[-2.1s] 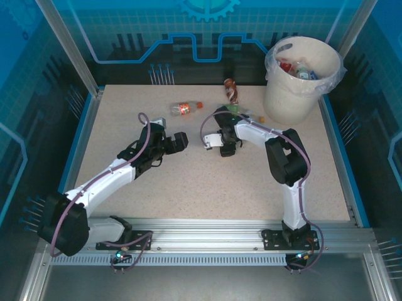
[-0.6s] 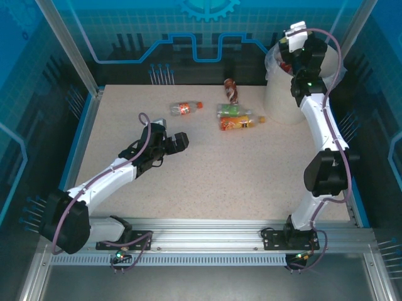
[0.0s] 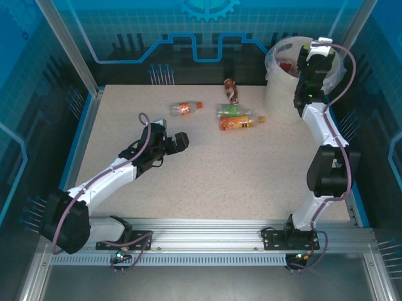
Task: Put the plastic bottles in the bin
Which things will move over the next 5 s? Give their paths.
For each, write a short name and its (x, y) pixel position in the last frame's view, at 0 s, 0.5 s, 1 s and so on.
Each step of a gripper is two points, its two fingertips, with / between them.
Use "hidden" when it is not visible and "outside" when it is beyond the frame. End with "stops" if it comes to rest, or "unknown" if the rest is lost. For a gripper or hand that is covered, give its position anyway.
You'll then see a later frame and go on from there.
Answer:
orange-label bottle with yellow cap: (241, 122) (241, 122) (241, 122) (241, 122) (241, 122) (241, 122) (241, 122) (241, 122) hidden hidden (251, 63)
robot's left gripper: (164, 144)/(184, 138) (166, 145)/(185, 140) (166, 146)/(186, 141) (167, 145)/(186, 139) (166, 144)/(185, 138) (162, 145)/(181, 138) (162, 145)/(181, 138) (162, 145)/(181, 138) (164, 144)/(183, 138) (179, 141)/(195, 136) (179, 141)/(195, 137)
robot's right gripper: (310, 47)/(326, 50) (311, 45)/(334, 54) (298, 47)/(323, 54) (244, 80)/(264, 64) (224, 133)/(225, 112) (226, 135)/(223, 116) (226, 140)/(223, 124) (225, 137)/(223, 125) (225, 131)/(224, 120) (220, 118)/(223, 105) (234, 77)/(243, 64)

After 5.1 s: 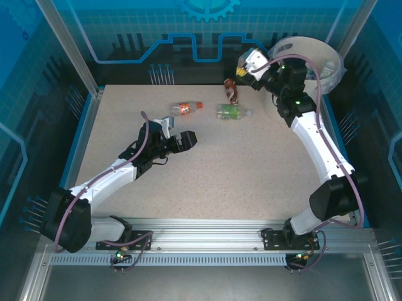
orange-label bottle with yellow cap: (251, 63) (290, 38) (290, 43) (292, 50) (295, 58) (298, 63) (300, 60) (299, 63) (299, 63) hidden (296, 66)
robot's left gripper: (179, 141)/(195, 137) (179, 141)/(195, 137) (179, 143)/(195, 138) (180, 142)/(196, 137) (176, 136)/(194, 132) (172, 134)/(191, 130) (170, 134)/(190, 129) (161, 123)/(180, 116) (160, 98)/(179, 93) (166, 92)/(184, 89) (173, 101)/(190, 99)
robot's right gripper: (240, 68)/(250, 55) (279, 34)/(294, 28) (280, 38)/(296, 34) (283, 39)/(304, 36) (277, 45)/(303, 42) (287, 51)/(311, 56) (309, 48)/(325, 63) (308, 49)/(319, 63) (299, 56)/(307, 61) (287, 60)/(301, 65) (278, 69)/(299, 75)

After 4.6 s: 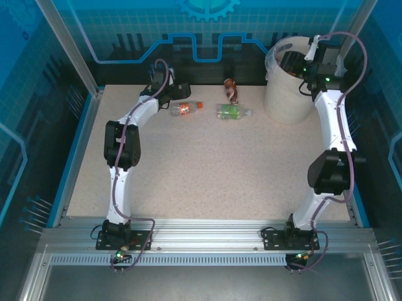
clear bottle with red label and cap: (185, 108) (186, 110) hidden (187, 130) (188, 134) (206, 128) (212, 126) (213, 125) (220, 121) (262, 90) (300, 66)
robot's left gripper: (167, 93)/(186, 90) (173, 103)/(190, 102) (182, 119)/(197, 121) (181, 130)/(192, 130) (187, 149)/(198, 148) (207, 143)/(213, 145) (214, 142)/(218, 143) (214, 141)/(218, 143) (206, 140)/(216, 142) (192, 135)/(206, 138) (181, 137)/(198, 139)
robot's right gripper: (286, 58)/(302, 63) (271, 80)/(291, 84) (260, 109)/(280, 111) (258, 110)/(276, 116) (234, 118)/(249, 125) (213, 114)/(225, 118) (206, 118)/(218, 123) (206, 121)/(213, 125) (212, 119)/(220, 122) (254, 92)/(261, 97) (303, 49)/(309, 56)

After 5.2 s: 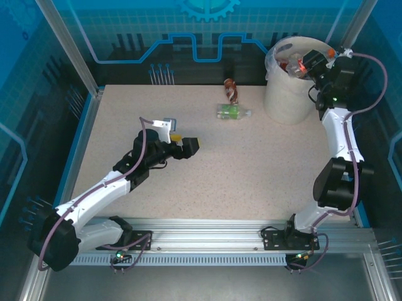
clear bottle with green label: (233, 112) (233, 112) (233, 112) (233, 112) (233, 112) (233, 112) (234, 113) (230, 115) (227, 119) stops
robot's left gripper: (181, 137)/(198, 139) (181, 138)/(198, 140) (181, 139)/(198, 141) (179, 142)/(197, 143) (173, 143)/(192, 141) (169, 144)/(188, 141) stops
robot's right gripper: (309, 54)/(315, 62) (319, 54)/(328, 60) (303, 51)/(325, 58) (297, 48)/(322, 55) (235, 90)/(254, 78) (225, 123)/(233, 105) (234, 125)/(241, 108) (233, 128)/(238, 114) (227, 125)/(234, 107) (219, 126)/(235, 117) (215, 122)/(234, 126)

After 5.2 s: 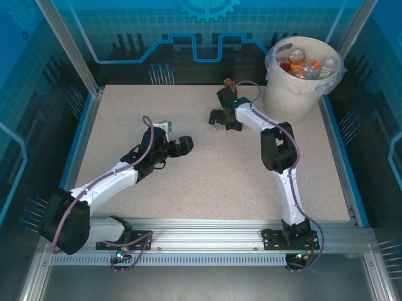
clear bottle with green label: (224, 120) (229, 118) (235, 85) (296, 40) hidden hidden hidden (327, 57) stops
robot's left gripper: (170, 144)/(189, 141) (171, 144)/(190, 141) (171, 143)/(190, 140) (172, 144)/(190, 140) (173, 144)/(191, 141) (173, 144)/(192, 140) (174, 144)/(192, 140) (173, 143)/(191, 139) (163, 145)/(181, 139) (161, 146)/(179, 139) (158, 147)/(176, 140)
robot's right gripper: (214, 123)/(233, 127) (222, 129)/(232, 129) (230, 102)/(241, 101) (281, 48)/(289, 55) (292, 32)/(294, 46) (294, 27)/(296, 46) (277, 29)/(286, 46) (215, 61)/(234, 60) (217, 107)/(235, 103) (228, 103)/(241, 101) (232, 109)/(239, 109)

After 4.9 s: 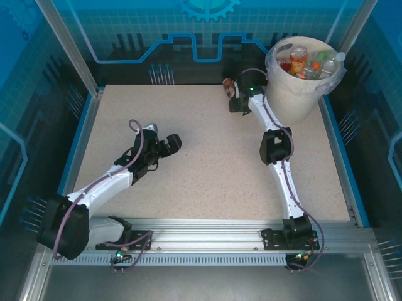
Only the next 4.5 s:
brown coffee bottle: (231, 92) (228, 94) (222, 93) (245, 78) (288, 39) (285, 52) (283, 57) stops
robot's left gripper: (158, 147)/(176, 139) (161, 148)/(179, 140) (182, 136)/(195, 130) (186, 131)/(196, 124) (179, 132)/(190, 124) (174, 133)/(186, 125) (146, 131)/(164, 124) (111, 138)/(133, 129) (127, 140)/(148, 137) (128, 143)/(149, 141)
robot's right gripper: (232, 109)/(240, 108) (232, 112)/(237, 112) (222, 121)/(226, 120) (253, 98)/(257, 98) (282, 66)/(287, 67) (282, 68)/(295, 71) (284, 81)/(303, 85) (278, 129)/(300, 135) (268, 143)/(289, 143) (260, 142)/(281, 139)

